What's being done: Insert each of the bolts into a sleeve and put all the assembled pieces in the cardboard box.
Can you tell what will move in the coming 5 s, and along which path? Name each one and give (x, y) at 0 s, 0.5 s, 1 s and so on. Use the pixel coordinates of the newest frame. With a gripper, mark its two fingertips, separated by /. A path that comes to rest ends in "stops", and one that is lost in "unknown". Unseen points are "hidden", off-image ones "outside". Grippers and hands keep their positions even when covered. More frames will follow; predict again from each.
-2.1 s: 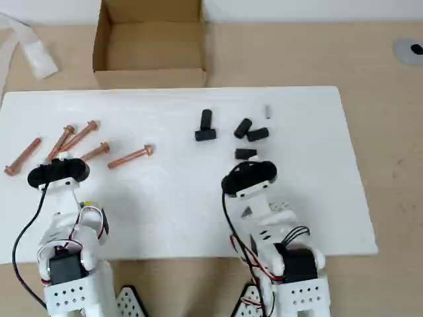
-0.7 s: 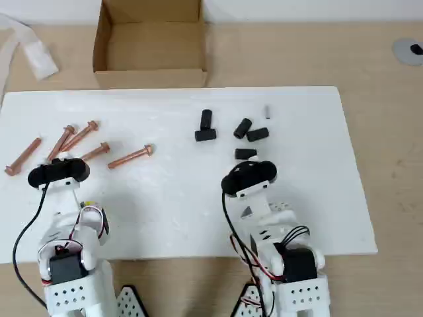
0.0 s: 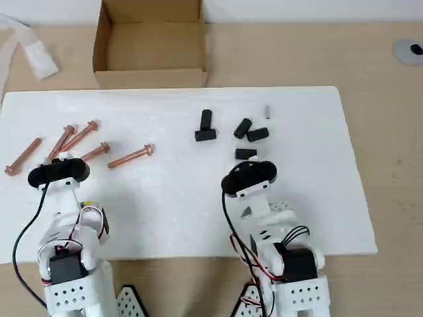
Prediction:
copper bolt: (79, 137) (79, 137) (79, 137) (79, 137) (79, 137) (79, 137) (87, 149) stops
left gripper: (68, 180)/(75, 179) (70, 176)/(78, 175) (65, 165)/(75, 168) (54, 152)/(68, 160) (46, 140)/(64, 151) (50, 132)/(70, 139) (53, 134)/(73, 137) (53, 135)/(73, 140) (52, 136)/(73, 142) (51, 138)/(71, 145) (49, 141)/(67, 150)

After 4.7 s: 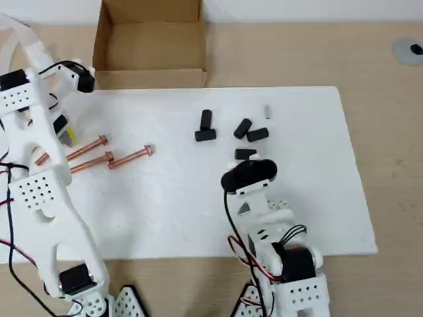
copper bolt: (54, 149) (54, 149) (58, 151) (48, 151) (38, 152) (30, 155) (32, 166) (32, 170) stops
left gripper: (51, 138)/(70, 147) (48, 143)/(65, 153) (56, 147)/(64, 153) (46, 150)/(55, 154) (36, 154)/(45, 155) (28, 159)/(38, 158) (28, 166)/(38, 164) (29, 168)/(39, 166) stops
right gripper: (241, 180)/(249, 178) (241, 180)/(249, 178) (241, 180)/(249, 178) (227, 164)/(239, 160) (214, 147)/(230, 141) (201, 129)/(222, 122) (197, 115)/(220, 109) (208, 114)/(231, 110) (211, 119)/(233, 114) (209, 114)/(231, 106) (204, 143)/(228, 132)

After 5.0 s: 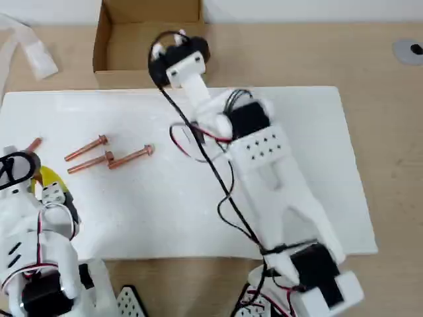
copper bolt: (34, 170) (34, 170) (34, 169) (34, 169) (34, 169) (34, 169) (35, 171) (35, 172) (34, 170) (32, 162) (45, 154)
black sleeve: hidden hidden (206, 135) (206, 135) (206, 135) (206, 135) (206, 136) (206, 140) (207, 144) stops
left gripper: (30, 168)/(41, 166) (30, 168)/(41, 165) (30, 167)/(40, 164) (30, 166)/(40, 164) (30, 166)/(40, 164) (30, 166)/(40, 164) (31, 169)/(41, 167) (31, 170)/(42, 168) (30, 168)/(41, 166) (28, 160)/(39, 158) (42, 155)/(55, 152)
right gripper: (204, 143)/(228, 132) (204, 137)/(226, 128) (203, 131)/(225, 124) (203, 126)/(223, 121) (203, 124)/(222, 120) (204, 125)/(220, 121) (206, 125)/(220, 121) (206, 122)/(219, 118) (207, 109)/(220, 105) (215, 82)/(230, 77) (224, 144)/(237, 136)

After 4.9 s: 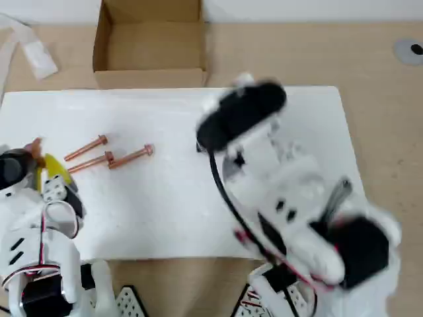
copper bolt: (36, 156) (80, 145) (123, 135) (142, 144) (148, 146) stops
left gripper: (34, 157)/(47, 155) (75, 145)/(88, 141) (115, 133)/(129, 128) (134, 141)/(147, 136) (139, 141)/(154, 138) (140, 141)/(156, 139) (141, 143)/(156, 142) (144, 142)/(159, 141) (144, 139)/(159, 138) (141, 138)/(156, 137) (141, 138)/(155, 136)
right gripper: (231, 140)/(245, 133) (196, 158)/(209, 149) (161, 176)/(172, 166) (161, 176)/(173, 166) (159, 175)/(172, 164) stops

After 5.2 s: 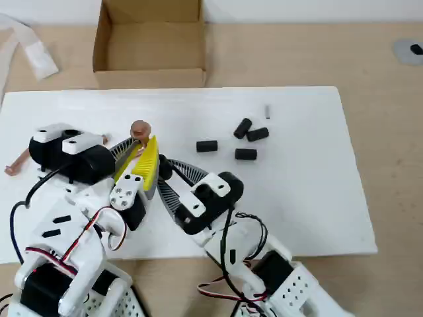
copper bolt: (149, 145) (153, 142) (156, 146) (164, 160) (184, 149) hidden hidden (185, 54) stops
black sleeve: (164, 167) (165, 167) (166, 166) (169, 168) (185, 154) hidden hidden hidden (186, 64) stops
left gripper: (140, 137)/(155, 136) (145, 136)/(159, 135) (146, 145)/(158, 146) (131, 166)/(154, 170) (82, 165)/(98, 165) (32, 165)/(42, 163) (32, 165)/(42, 163) (35, 166)/(45, 164) (33, 165)/(46, 166) (35, 159)/(50, 165) (58, 149)/(68, 161)
right gripper: (159, 174)/(170, 162) (160, 173)/(170, 161) (160, 173)/(172, 160) (162, 173)/(175, 161) (178, 137)/(191, 129) (174, 59)/(187, 53) (180, 61)/(193, 56) (182, 64)/(195, 59) (182, 65)/(198, 58) (186, 63)/(206, 56) (187, 65)/(207, 57)

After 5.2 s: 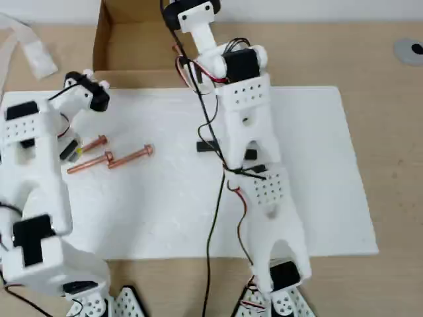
copper bolt: (87, 149) (88, 151) (89, 153) (91, 154) (58, 125) (8, 144) hidden hidden hidden (1, 182) (1, 184)
left gripper: (67, 145)/(75, 159) (76, 146)/(83, 159) (85, 147)/(92, 158) (91, 149)/(96, 157) (56, 115)/(64, 121) (3, 139)/(13, 137) (0, 166)/(0, 162) (0, 169)/(1, 165) (0, 173)/(2, 168) (0, 175)/(2, 171) (0, 176)/(1, 172)
right gripper: (188, 65)/(208, 58) (188, 66)/(208, 59) (188, 66)/(208, 59) (188, 67)/(208, 59) (189, 72)/(208, 60) (179, 113)/(192, 94) (206, 164)/(206, 135) (204, 159)/(205, 133) (201, 154)/(204, 131) (200, 149)/(204, 129) (200, 147)/(204, 127)

